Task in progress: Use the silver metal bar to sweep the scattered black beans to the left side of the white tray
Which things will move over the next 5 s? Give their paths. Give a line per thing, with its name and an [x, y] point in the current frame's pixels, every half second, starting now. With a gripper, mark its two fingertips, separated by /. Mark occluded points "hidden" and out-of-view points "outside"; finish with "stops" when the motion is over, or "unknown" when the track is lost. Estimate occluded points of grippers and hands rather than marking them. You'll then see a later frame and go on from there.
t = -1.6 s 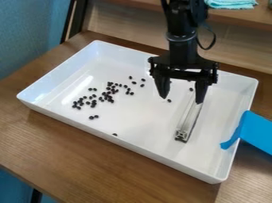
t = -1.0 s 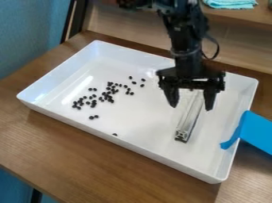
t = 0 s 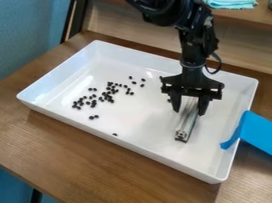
silver metal bar: [190, 114] [163, 106] [135, 97] [98, 94] [100, 95] [114, 96] [128, 98] [147, 106] [162, 117] [158, 121] [147, 123]
black beans: [106, 95] [104, 95] [103, 95] hidden hidden hidden [58, 91] stops
black robot gripper: [177, 112]/[201, 116] [153, 103]/[173, 107] [129, 94]/[144, 98] [94, 90]/[108, 94] [97, 91]/[111, 95] [110, 93]/[125, 97] [124, 95]/[139, 99] [141, 102]/[158, 106] [155, 112]/[172, 117] [151, 117]/[167, 122] [141, 117]/[156, 123]

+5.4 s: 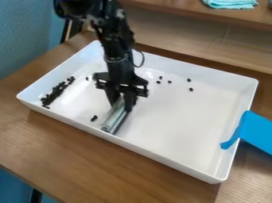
silver metal bar: [119, 112] [88, 103] [78, 97] [144, 77] [180, 82] [186, 87] [191, 91] [193, 93] [178, 91] [150, 87] [124, 85]
black robot gripper: [114, 107]/[129, 112] [83, 96]/[98, 102] [72, 91]/[88, 97] [137, 73]/[153, 77] [172, 80]/[189, 83] [177, 86]/[194, 88] [183, 91]/[199, 93] [185, 93]/[201, 95] [171, 90]/[186, 93] [143, 85]/[158, 88] [118, 82]/[133, 85]

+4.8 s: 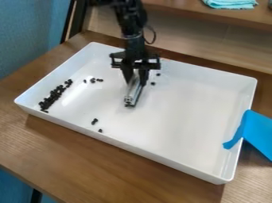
silver metal bar: [135, 86] [108, 84] [84, 80] [72, 71] [122, 86] [163, 107] [179, 124] [157, 125] [137, 122] [119, 115] [101, 107]
black robot gripper: [129, 83]/[143, 86] [102, 80]/[117, 83] [79, 76]/[93, 80] [66, 67]/[82, 72] [117, 81]/[133, 85] [156, 104]/[172, 109] [170, 121]/[188, 126] [149, 121]/[166, 127] [130, 118]/[145, 125] [113, 111]/[128, 117] [95, 103]/[110, 109]

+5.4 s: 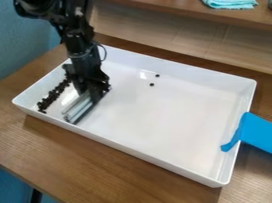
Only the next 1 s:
silver metal bar: [86, 101] [70, 92] [92, 80]
black robot gripper: [82, 96]/[96, 103] [66, 86]/[81, 92] [87, 74]/[103, 79]

